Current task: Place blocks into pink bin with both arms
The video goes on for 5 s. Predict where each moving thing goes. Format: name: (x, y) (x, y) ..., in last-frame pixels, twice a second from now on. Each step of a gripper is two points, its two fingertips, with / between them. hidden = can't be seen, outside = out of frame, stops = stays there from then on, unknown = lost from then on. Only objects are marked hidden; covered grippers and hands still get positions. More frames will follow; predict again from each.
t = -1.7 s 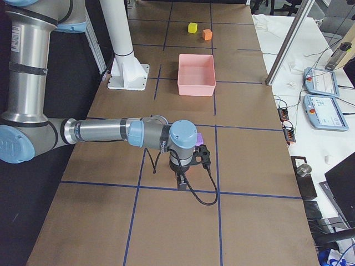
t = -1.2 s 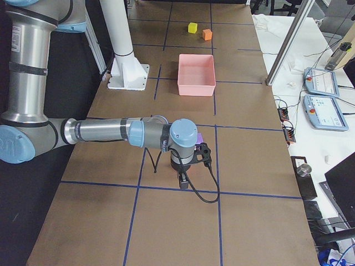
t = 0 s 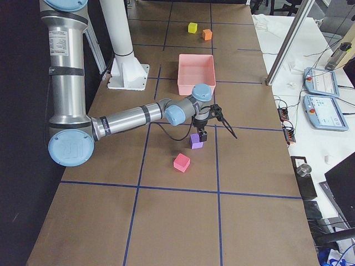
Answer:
purple block: (196, 141) (196, 140) (196, 140) (196, 140) (197, 116) (199, 92) (200, 68) (203, 74) (206, 81) hidden hidden
robot's left gripper: outside outside outside outside outside outside outside outside outside (208, 5)/(207, 10) (205, 20)/(207, 24)
robot's right gripper: (196, 127)/(201, 141) (193, 132)/(199, 144) (192, 135)/(197, 148) (194, 135)/(198, 143) (201, 117)/(204, 125) (207, 87)/(208, 94) (201, 65)/(200, 72) (200, 59)/(198, 68) (204, 61)/(202, 70) (213, 74)/(214, 85) (221, 97)/(227, 109)

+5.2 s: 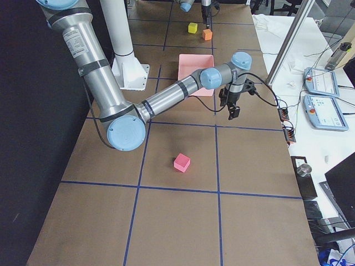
orange block: (207, 34) (207, 34) (207, 34) (208, 34) (210, 32) (212, 29) (203, 43) (194, 57) (189, 66) stops
robot's left gripper: (204, 24)/(207, 29) (205, 30)/(208, 35) (205, 33)/(208, 38) (206, 34)/(208, 38) (212, 30)/(214, 33) (211, 31)/(213, 34) (198, 48)/(199, 52) (192, 53)/(192, 59) stops
robot's right gripper: (222, 106)/(230, 119) (220, 123)/(229, 136) (218, 125)/(227, 139) (217, 127)/(226, 140) (206, 131)/(215, 145) (194, 136)/(202, 150) (189, 139)/(199, 153) (186, 144)/(198, 155) (179, 151)/(192, 161) (174, 156)/(186, 166) (171, 159)/(183, 170)

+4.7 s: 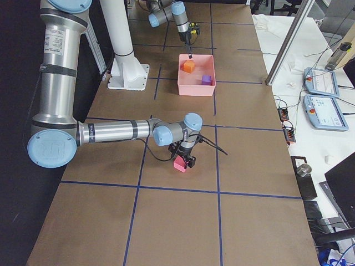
red block: (181, 162) (184, 158) (186, 154) (191, 137) (196, 115) (194, 93) (189, 69) (191, 72) (192, 76) stops
robot's left gripper: (191, 52)/(191, 58) (191, 52)/(191, 58) (191, 52)/(191, 58) (192, 51)/(191, 57) (199, 41)/(195, 47) (207, 25)/(202, 30) (207, 12)/(202, 17) (201, 10)/(197, 15) (199, 10)/(194, 15) (197, 18)/(194, 23) (194, 23)/(190, 27)
robot's right gripper: (173, 157)/(185, 168) (171, 160)/(183, 170) (177, 158)/(184, 165) (184, 138)/(190, 146) (189, 113)/(192, 121) (191, 83)/(191, 90) (185, 66)/(183, 72) (183, 62)/(180, 71) (185, 65)/(184, 75) stops

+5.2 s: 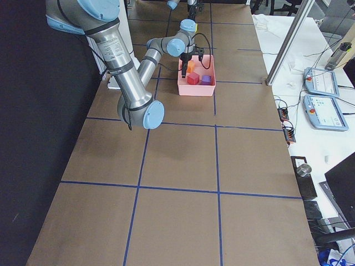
yellow block: (192, 28) (192, 28) (192, 28) (192, 28) (197, 27) (204, 25) hidden hidden hidden hidden (201, 66)
robot's left gripper: (194, 23)/(190, 27) (194, 22)/(191, 27) (193, 25)/(190, 30) (193, 27)/(190, 31) (195, 28)/(193, 32) (203, 27)/(201, 30) (204, 31)/(203, 34) (200, 48)/(200, 52) (200, 48)/(201, 56) (203, 34)/(201, 41) (210, 13)/(205, 18)
robot's right gripper: (185, 68)/(184, 77) (185, 68)/(184, 78) (185, 69)/(184, 79) (185, 70)/(183, 79) (186, 68)/(184, 78) (192, 72)/(193, 82) (196, 88)/(199, 100) (195, 108)/(202, 121) (194, 113)/(201, 125) (191, 123)/(199, 136) (180, 146)/(189, 162)

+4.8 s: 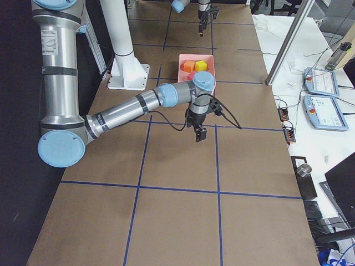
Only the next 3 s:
robot's left gripper: (208, 20)/(204, 27) outside/(205, 5) outside outside outside stops
robot's right gripper: (185, 138)/(193, 152) (171, 161)/(179, 179) (170, 165)/(174, 185) stops

